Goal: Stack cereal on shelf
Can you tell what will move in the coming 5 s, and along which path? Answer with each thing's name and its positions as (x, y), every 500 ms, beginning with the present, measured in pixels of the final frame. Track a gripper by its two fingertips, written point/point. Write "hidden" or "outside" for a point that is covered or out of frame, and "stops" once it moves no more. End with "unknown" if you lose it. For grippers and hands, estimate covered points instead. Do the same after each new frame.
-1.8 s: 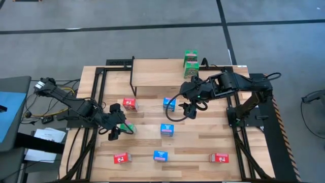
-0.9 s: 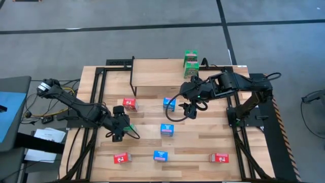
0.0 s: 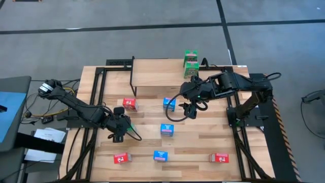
green cereal box: (128, 129) (130, 130) (134, 131) (137, 130) (139, 129) (143, 121) (147, 114) (150, 110) stops
robot's left gripper: (128, 123)/(128, 130) (129, 126)/(129, 133) (133, 127)/(132, 133) (135, 124)/(134, 132) (136, 123)/(135, 130) (139, 116)/(139, 123) (143, 108)/(143, 116) (146, 105)/(146, 112) (150, 103)/(150, 111) stops
robot's right gripper: (179, 105)/(182, 93) (179, 106)/(182, 94) (180, 112)/(182, 100) (182, 119)/(185, 106) (177, 128)/(180, 115) (169, 122)/(172, 109) (169, 116)/(170, 104) (162, 115)/(163, 103) (159, 115)/(159, 102) stops

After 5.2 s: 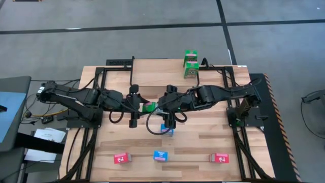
green cereal box: (152, 108) (152, 108) (152, 109) (154, 108) (160, 106) (171, 97) (176, 91) (183, 87) (188, 85) (189, 83) (189, 81)
robot's left gripper: (152, 103)/(152, 111) (153, 103)/(152, 111) (153, 107)/(152, 117) (151, 100)/(151, 111) (146, 97)/(147, 108) stops
robot's right gripper: (157, 114)/(158, 102) (157, 112)/(158, 103) (157, 113)/(158, 104) (158, 112)/(159, 103) (166, 110)/(167, 101) (177, 100)/(178, 91) (181, 94)/(183, 86) (186, 90)/(190, 83) (190, 87)/(194, 81) (192, 88)/(194, 81) (193, 83)/(194, 76)

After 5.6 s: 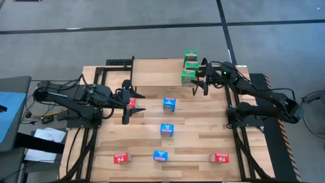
green cereal box: (189, 78) (189, 76) (190, 75) (190, 74) (190, 75) (191, 74) (194, 74) (194, 74) (193, 74) stops
robot's right gripper: (191, 80)/(192, 74) (191, 78)/(192, 72) (192, 78)/(193, 72) (192, 77)/(194, 72) (192, 79)/(194, 73) (192, 79)/(194, 73) (194, 80)/(197, 74) (193, 80)/(196, 74) (194, 79)/(197, 73) stops

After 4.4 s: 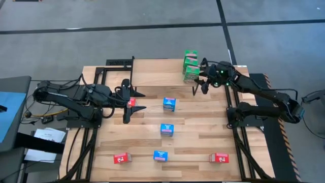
robot's left gripper: (146, 96)/(146, 107) (146, 96)/(146, 107) (146, 96)/(146, 107) (146, 96)/(146, 107) (147, 94)/(148, 105) (152, 75)/(155, 84) (162, 61)/(165, 69) (170, 59)/(173, 66) (176, 55)/(179, 61) (175, 57)/(178, 63) (177, 60)/(180, 65)
robot's right gripper: (194, 80)/(197, 74) (195, 80)/(198, 73) (196, 79)/(199, 73) (195, 81)/(199, 75) (197, 87)/(200, 82) (196, 81)/(198, 75) (200, 68)/(204, 63) (198, 70)/(203, 65) (202, 61)/(208, 58) (202, 61)/(207, 58) (199, 58)/(205, 55)

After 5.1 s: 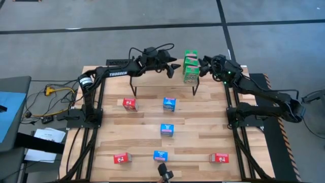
robot's left gripper: (177, 60)/(181, 66) (178, 61)/(181, 67) (179, 61)/(182, 67) (180, 64)/(182, 70) (177, 60)/(178, 68) (163, 57)/(165, 66) (162, 55)/(164, 64) stops
robot's right gripper: (198, 58)/(205, 56) (197, 59)/(204, 56) (199, 57)/(205, 55) (199, 59)/(203, 59) (199, 59)/(203, 60) (196, 60)/(200, 60) stops

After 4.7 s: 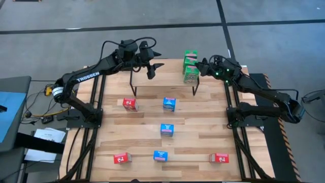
robot's left gripper: (161, 55)/(164, 63) (161, 54)/(164, 63) (163, 54)/(166, 63) (169, 56)/(171, 64) (174, 60)/(176, 67) (173, 60)/(176, 67) (170, 60)/(173, 67) (161, 56)/(163, 64) (154, 50)/(157, 59) stops
robot's right gripper: (195, 62)/(199, 62) (196, 61)/(200, 60) (197, 55)/(201, 52) (196, 61)/(200, 58) (194, 62)/(198, 60) (190, 58)/(194, 54) (189, 57)/(194, 51) (189, 63)/(193, 55) (192, 66)/(195, 58) (194, 65)/(197, 57) (190, 65)/(193, 58)

